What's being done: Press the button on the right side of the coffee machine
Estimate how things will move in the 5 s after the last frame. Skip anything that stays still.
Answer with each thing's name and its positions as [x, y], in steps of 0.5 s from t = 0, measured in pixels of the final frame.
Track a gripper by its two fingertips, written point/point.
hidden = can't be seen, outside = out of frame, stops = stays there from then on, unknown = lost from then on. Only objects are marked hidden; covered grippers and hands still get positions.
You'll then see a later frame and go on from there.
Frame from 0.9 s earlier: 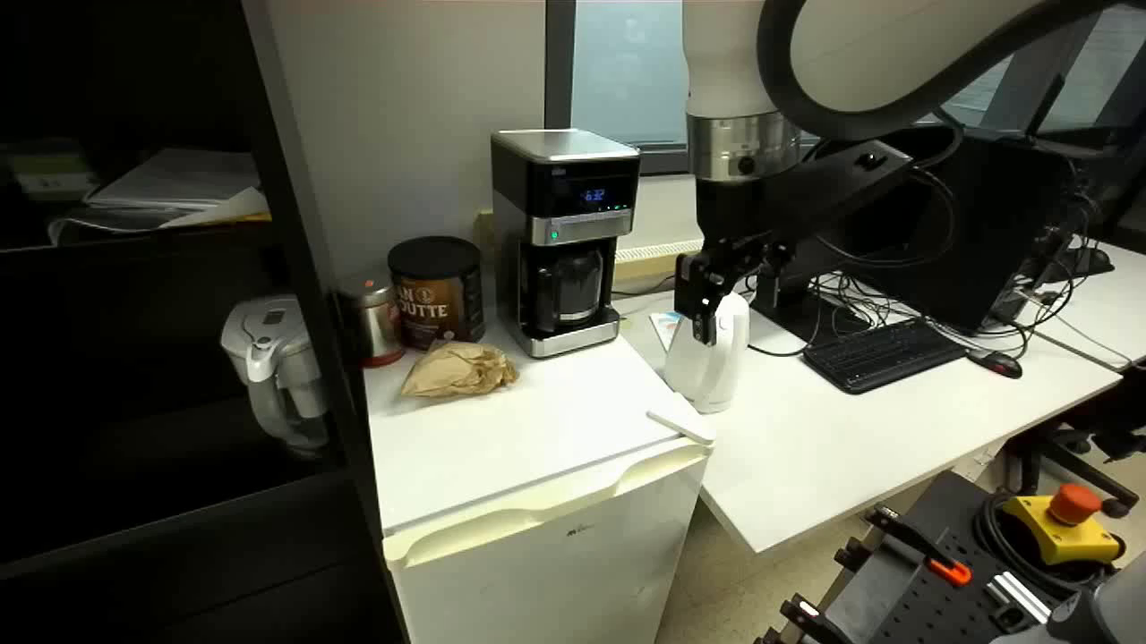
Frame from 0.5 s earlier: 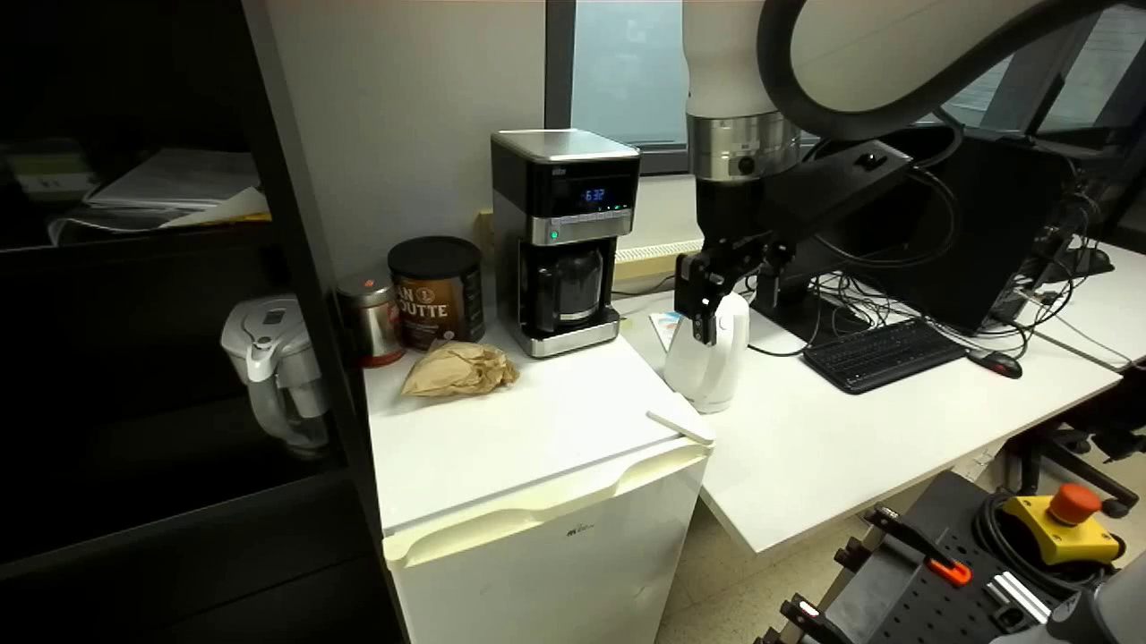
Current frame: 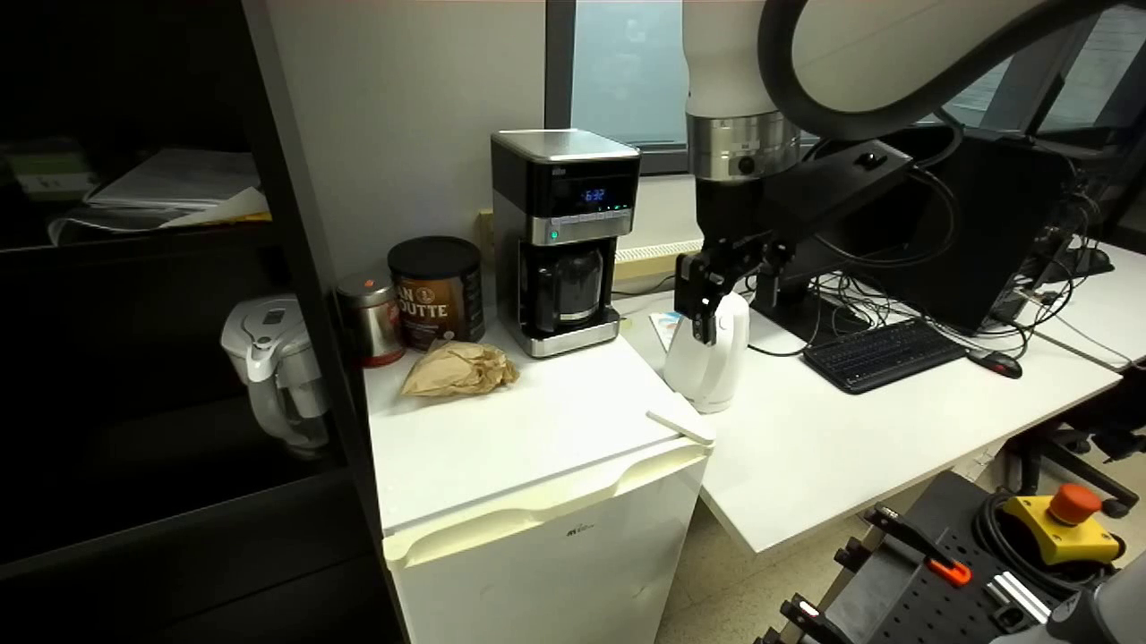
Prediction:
gripper: [762, 302]/[707, 338] [737, 282]/[688, 320] [712, 258]/[674, 301] [678, 252]/[656, 282] [644, 246]/[641, 251] [637, 230]/[635, 232] [636, 218]/[635, 219] [634, 214]/[633, 215] [631, 218]/[630, 219] [623, 208]/[622, 209] [622, 210]/[621, 210]

